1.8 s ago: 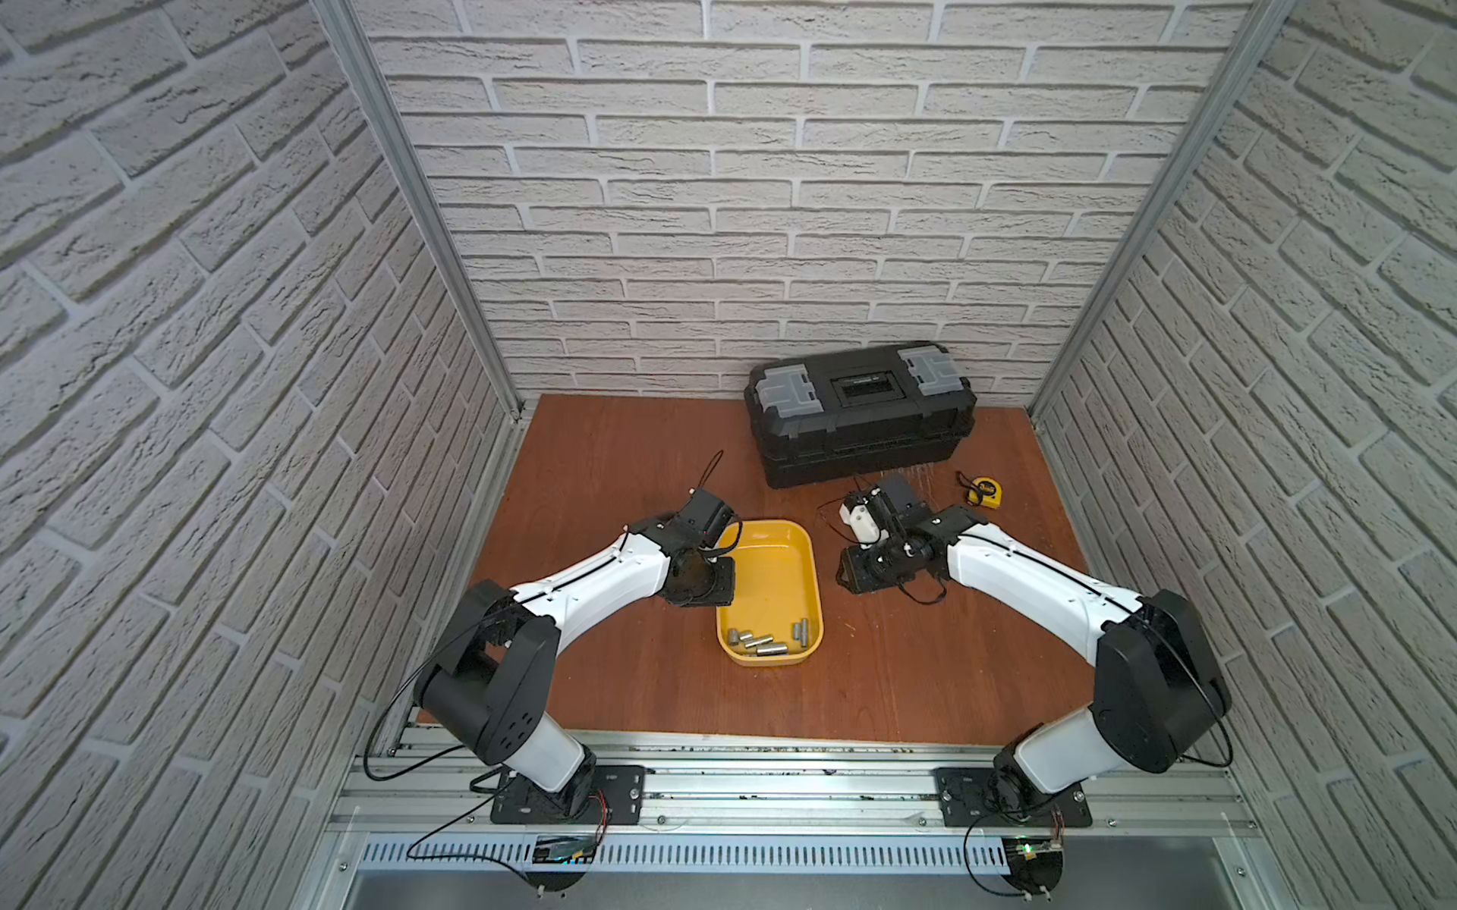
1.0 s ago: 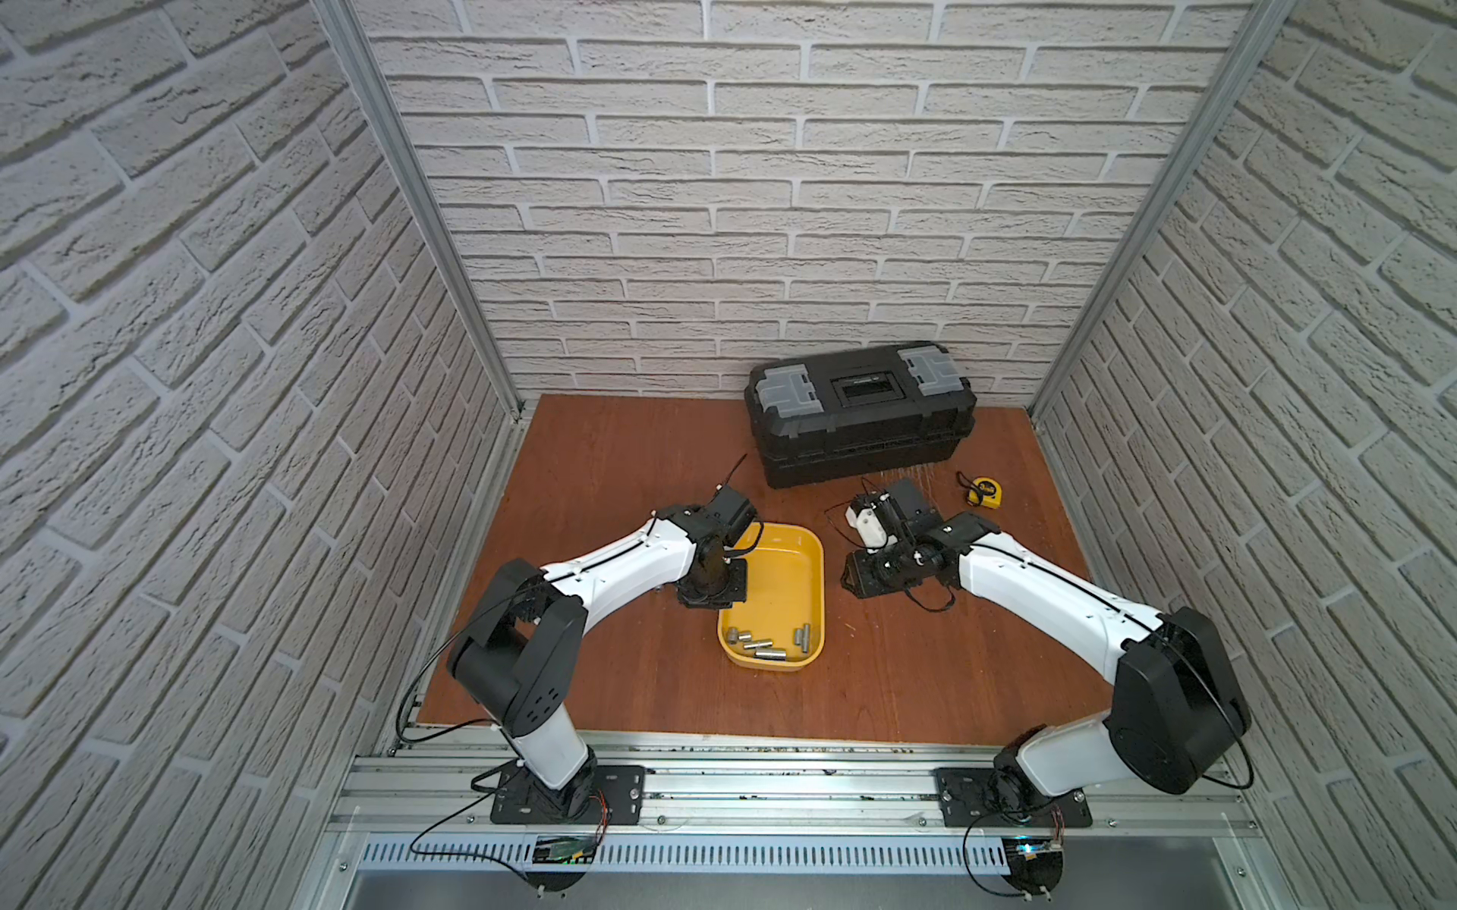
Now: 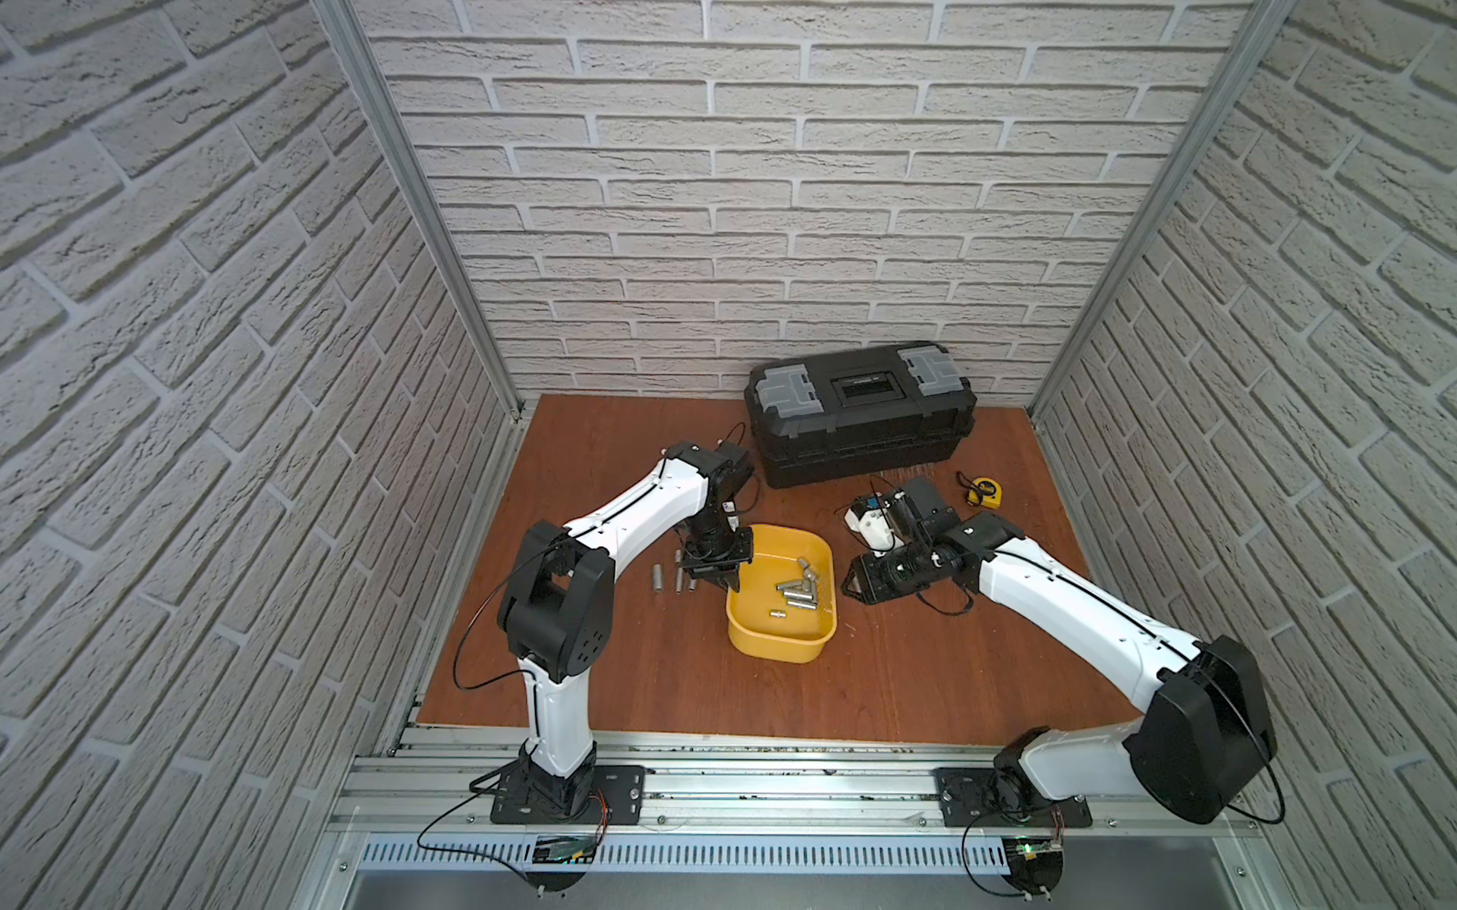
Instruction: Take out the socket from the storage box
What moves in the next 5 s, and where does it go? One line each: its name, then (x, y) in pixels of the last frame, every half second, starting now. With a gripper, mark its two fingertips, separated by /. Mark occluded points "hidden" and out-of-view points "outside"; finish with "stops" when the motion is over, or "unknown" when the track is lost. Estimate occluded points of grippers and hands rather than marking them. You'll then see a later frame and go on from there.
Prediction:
long silver socket: (797, 605) (790, 576) (792, 577) (792, 578) (792, 578) (792, 578) (795, 579) stops
short silver socket: (788, 587) (785, 555) (785, 555) (783, 553) (781, 551) (781, 551) hidden hidden hidden hidden hidden
long silver socket: (795, 591) (778, 562) (777, 562) (775, 559) (774, 555) (774, 555) hidden hidden hidden hidden hidden
short silver socket: (779, 612) (774, 571) stops
left gripper: (726, 578)/(735, 578) (726, 578)/(735, 578) (722, 587)/(732, 587) (718, 591)/(730, 591) (711, 590)/(725, 590) (693, 572)/(709, 572) (686, 578)/(702, 578) stops
right gripper: (845, 587)/(854, 598) (847, 587)/(856, 598) (847, 587)/(856, 598) (845, 585)/(854, 596) (835, 578)/(845, 590) (799, 559)/(810, 570) (787, 563)/(800, 574) (779, 569)/(792, 578) stops

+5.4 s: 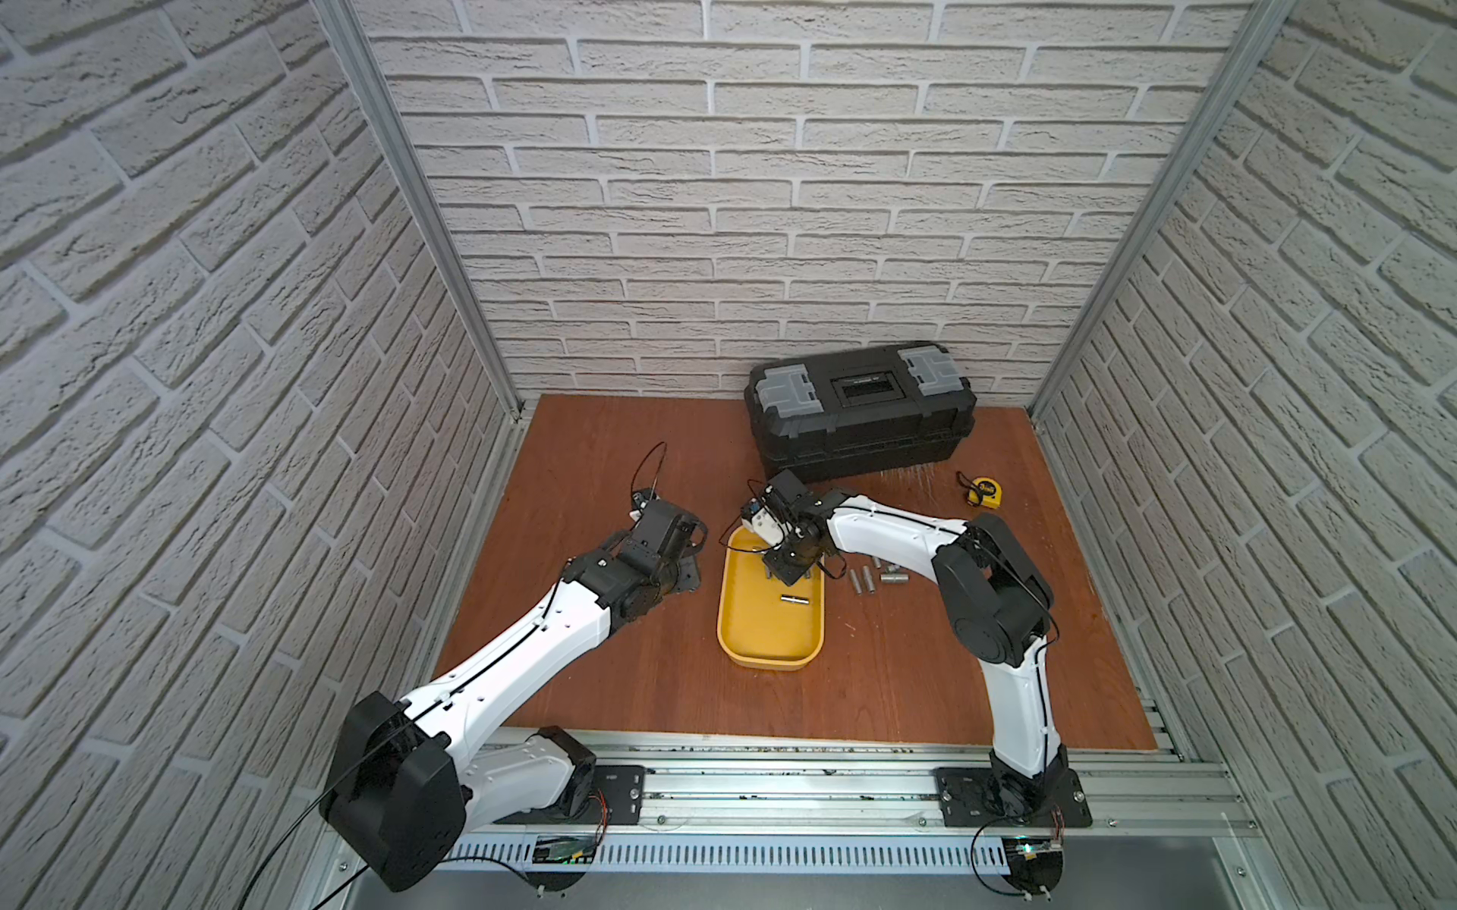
short silver socket: (767, 571) (761, 573) (750, 578) (743, 583) stops
left gripper: (678, 585)/(694, 585) (685, 572)/(701, 572) (713, 561)/(729, 562) (753, 571)/(768, 578) (771, 581)/(785, 590) (772, 585)/(785, 594) (774, 595)/(787, 597) (779, 610)/(790, 598) stops
right gripper: (781, 573)/(790, 580) (791, 555)/(800, 561) (843, 535)/(852, 539) (898, 556)/(907, 559) (920, 572)/(929, 575) (918, 580)/(929, 580) (921, 573)/(933, 575) (927, 562)/(940, 566) stops

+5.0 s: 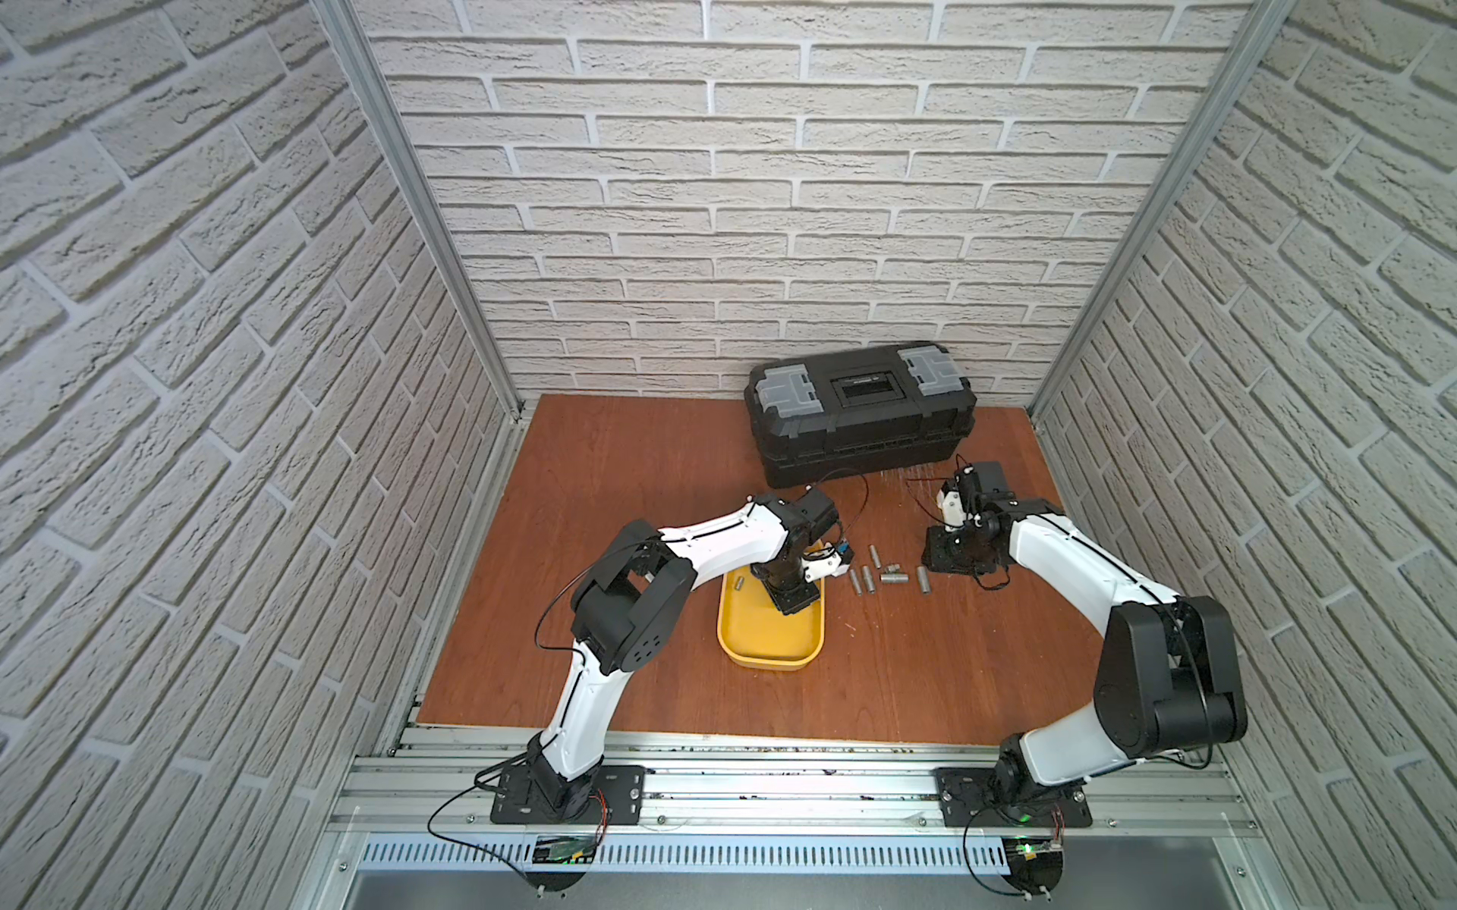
left gripper: (788, 610)/(795, 601) (778, 589)/(785, 580) (722, 568)/(729, 562) (661, 552)/(670, 551) (651, 546)/(661, 546) (650, 545)/(662, 545) (646, 543)/(662, 543) (641, 550)/(657, 550) (642, 560)/(658, 560) stops
right gripper: (927, 562)/(940, 566) (927, 562)/(940, 566) (926, 563)/(939, 567) (925, 564)/(938, 568) (924, 564)/(938, 569) (922, 561)/(935, 566) (894, 552)/(908, 557) (810, 559)/(824, 564) (769, 564)/(783, 569) stops

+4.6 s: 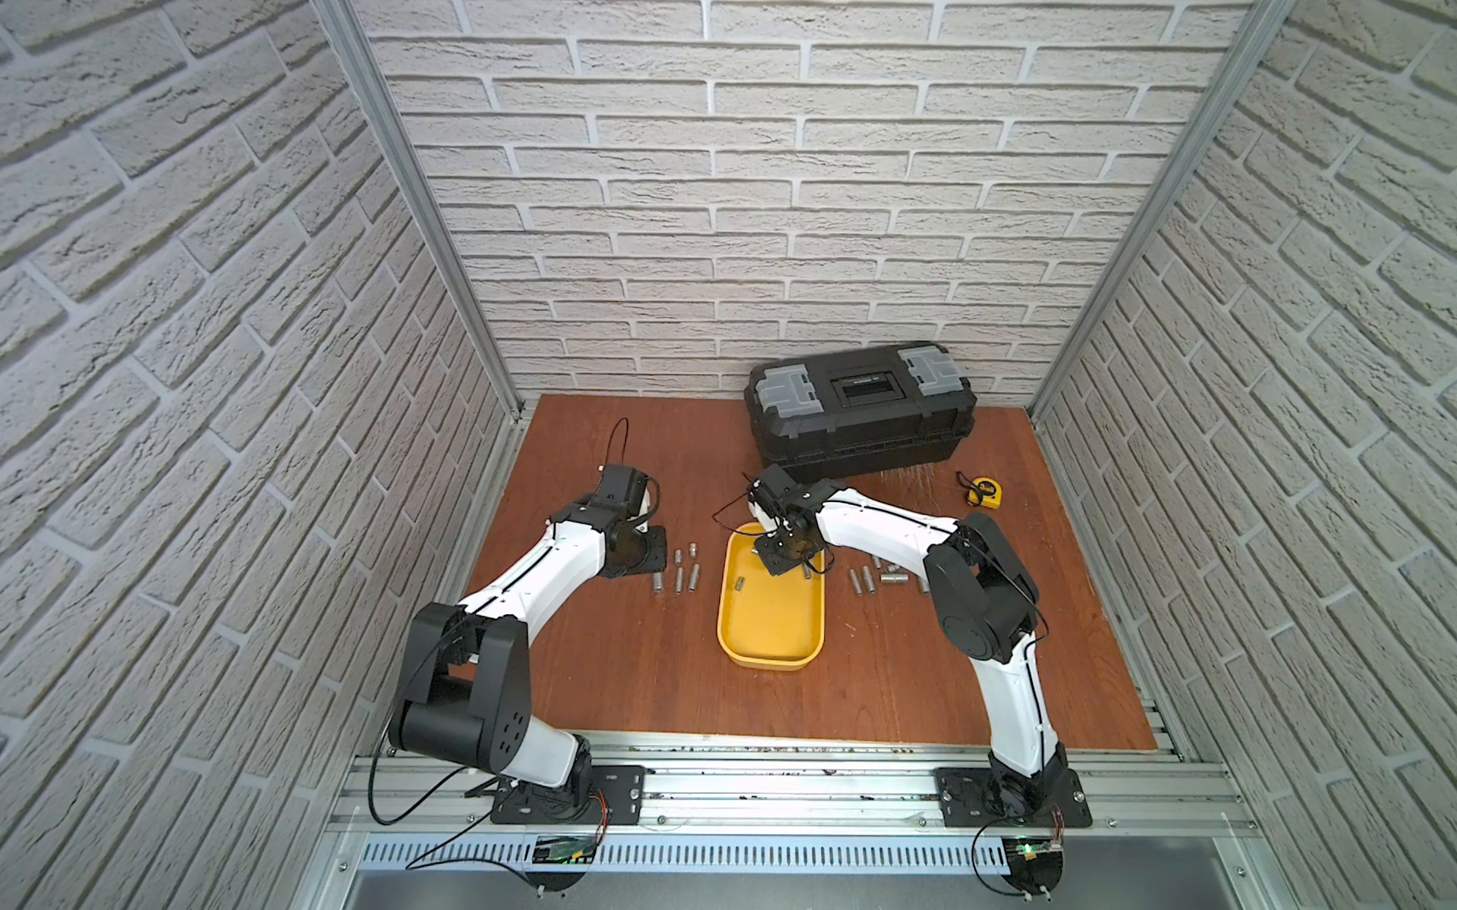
left gripper: (644, 566)/(660, 566) (644, 566)/(660, 566) (646, 566)/(662, 566) (648, 566)/(664, 566) (650, 566)/(666, 566) (652, 566)/(667, 566) (657, 564)/(673, 564) (687, 551)/(703, 551) (746, 545)/(762, 550) (763, 556)/(779, 561) (763, 557)/(779, 564)
right gripper: (767, 562)/(781, 566) (772, 566)/(781, 571) (776, 564)/(785, 569) (818, 557)/(827, 561) (859, 550)/(868, 552) (892, 546)/(901, 548) (890, 552)/(900, 555) (891, 548)/(905, 550) (900, 536)/(914, 538) (906, 543)/(920, 546) (905, 548)/(918, 553)

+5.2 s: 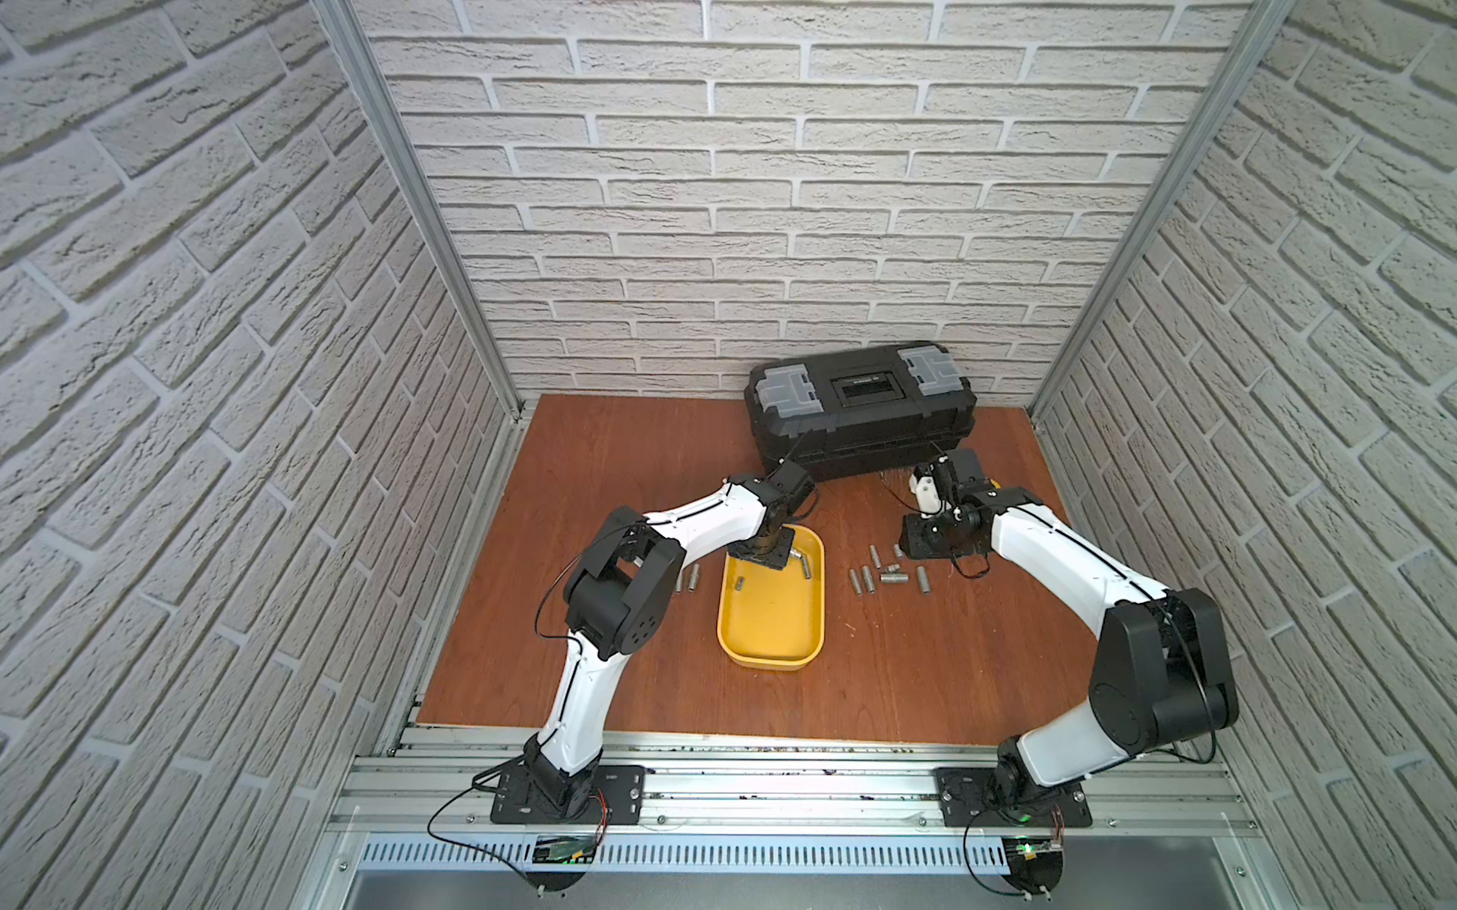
left gripper: (763, 557)/(779, 564) (763, 557)/(778, 564) (764, 555)/(777, 562) (765, 553)/(776, 560) (765, 553)/(776, 560) (770, 549)/(778, 556) (772, 543)/(779, 550) (772, 537)/(779, 544) (719, 520)/(725, 528) (686, 516)/(690, 525) (683, 526)/(688, 535)

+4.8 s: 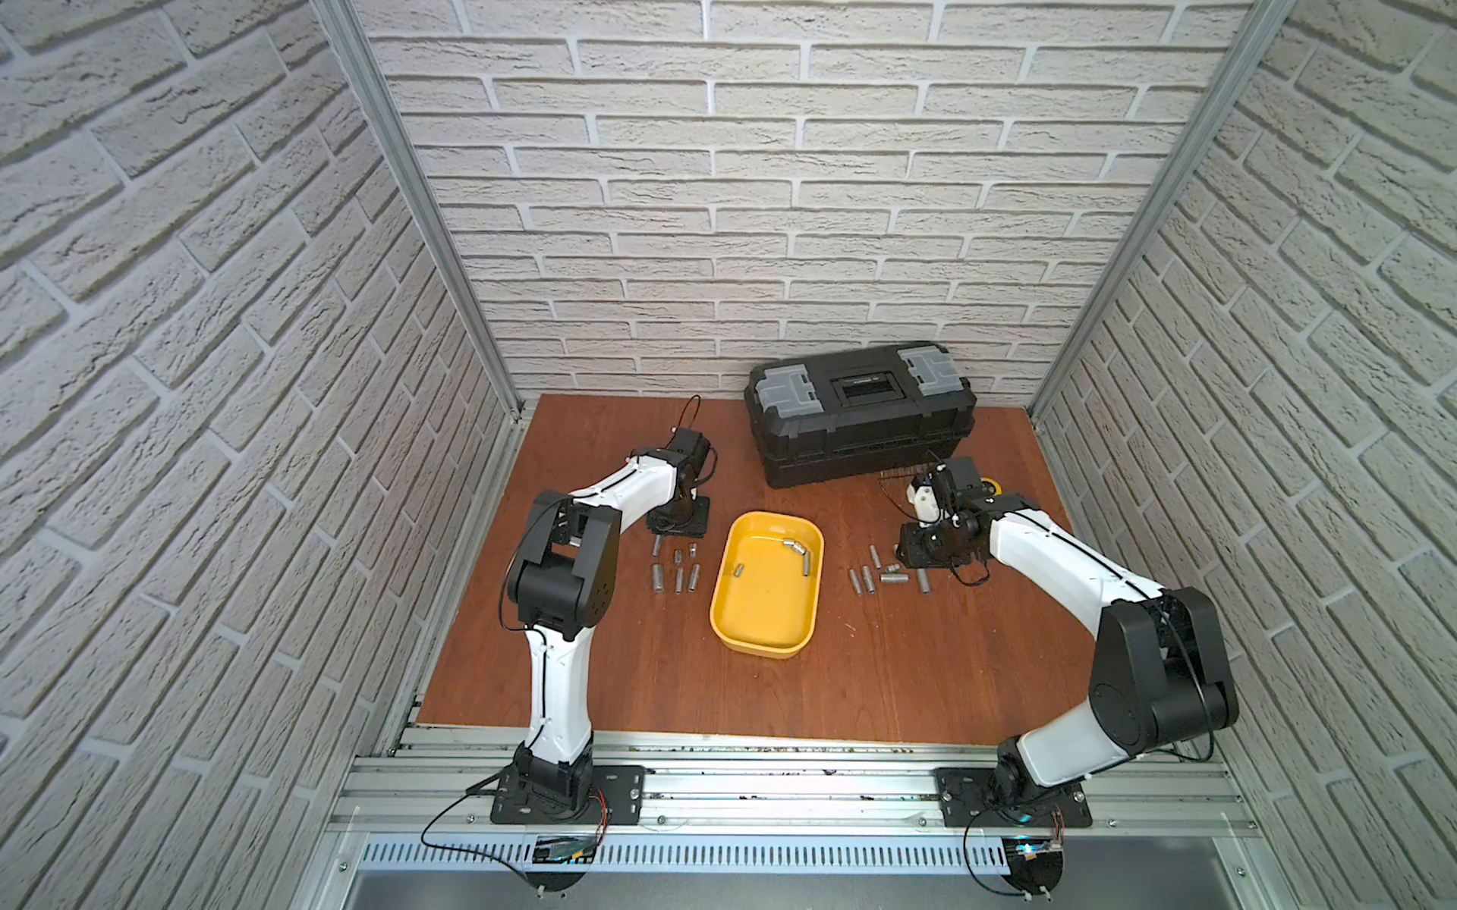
left gripper: (683, 526)/(688, 535) (683, 526)/(688, 535) (683, 521)/(690, 535) (672, 513)/(684, 521) (652, 536)/(668, 537) (638, 554)/(654, 554) (635, 560)/(651, 560) stops
right gripper: (899, 555)/(913, 560) (899, 555)/(913, 560) (899, 555)/(913, 560) (869, 550)/(882, 556) (798, 554)/(809, 563) (751, 573)/(763, 583) (737, 573)/(748, 584) (733, 571)/(744, 580) (733, 571)/(742, 578) (745, 567)/(754, 574) (765, 560)/(774, 566)

